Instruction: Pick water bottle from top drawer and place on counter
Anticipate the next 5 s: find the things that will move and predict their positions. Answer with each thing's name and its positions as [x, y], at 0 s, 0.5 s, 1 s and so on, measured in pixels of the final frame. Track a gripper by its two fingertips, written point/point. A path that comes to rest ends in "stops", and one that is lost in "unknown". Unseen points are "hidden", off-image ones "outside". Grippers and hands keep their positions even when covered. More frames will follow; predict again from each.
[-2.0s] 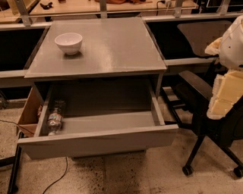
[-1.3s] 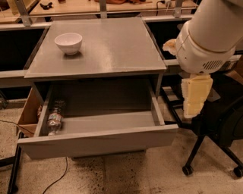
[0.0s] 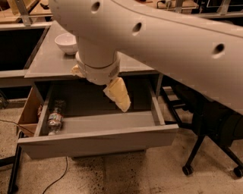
robot gripper with yellow fingers: [72, 72]/[126, 111] [56, 81]/[110, 109] [49, 82]/[103, 106] [46, 83]/[100, 104] [47, 89]/[101, 106] [50, 97]/[101, 110] [53, 101]/[100, 111] [49, 102]/[94, 111] [47, 105]/[88, 113] [47, 109]/[82, 115] [47, 110]/[80, 116]

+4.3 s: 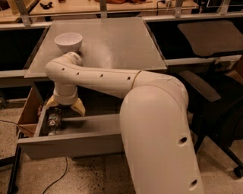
clear plastic water bottle: [56, 117] [56, 117] [56, 117] [56, 117] [56, 117] [56, 117] [57, 117] [57, 117] [60, 118] [58, 119] [61, 118]
robot gripper with yellow fingers: [46, 108]/[84, 115] [47, 110]/[80, 116] [46, 110]/[78, 116] [46, 111]/[75, 116] [46, 111]/[70, 116] [48, 112]/[66, 116] [52, 113]/[64, 116] [52, 114]/[65, 116] [51, 115]/[68, 117] [51, 115]/[67, 117] [55, 113]/[69, 116]

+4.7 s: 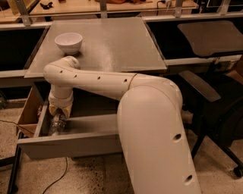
clear plastic water bottle: [59, 119] [62, 117] [66, 114] [69, 109] [70, 105] [70, 101] [70, 95] [69, 85] [74, 76] [81, 68] [87, 65]
robot gripper with yellow fingers: [53, 115]/[67, 117] [56, 113]/[71, 115] [60, 109]/[75, 112] [63, 104]/[78, 108] [64, 99]/[80, 104] [64, 95]/[81, 101] [64, 88]/[80, 94] [63, 77]/[80, 84] [68, 68]/[84, 75] [76, 60]/[90, 69] [84, 56]/[96, 66]

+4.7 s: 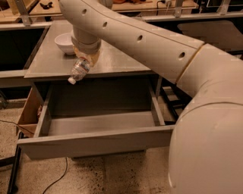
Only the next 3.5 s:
clear plastic water bottle: [83, 66] [88, 64] [94, 62] [96, 60] [94, 58] [92, 56] [93, 57] [95, 58]
robot gripper with yellow fingers: [79, 57]/[92, 66] [86, 56]/[97, 66] [94, 54]/[103, 66] [99, 52]/[105, 65] [96, 48]/[102, 64] [94, 46]/[101, 62] [90, 37]/[105, 69] [87, 29]/[110, 75]

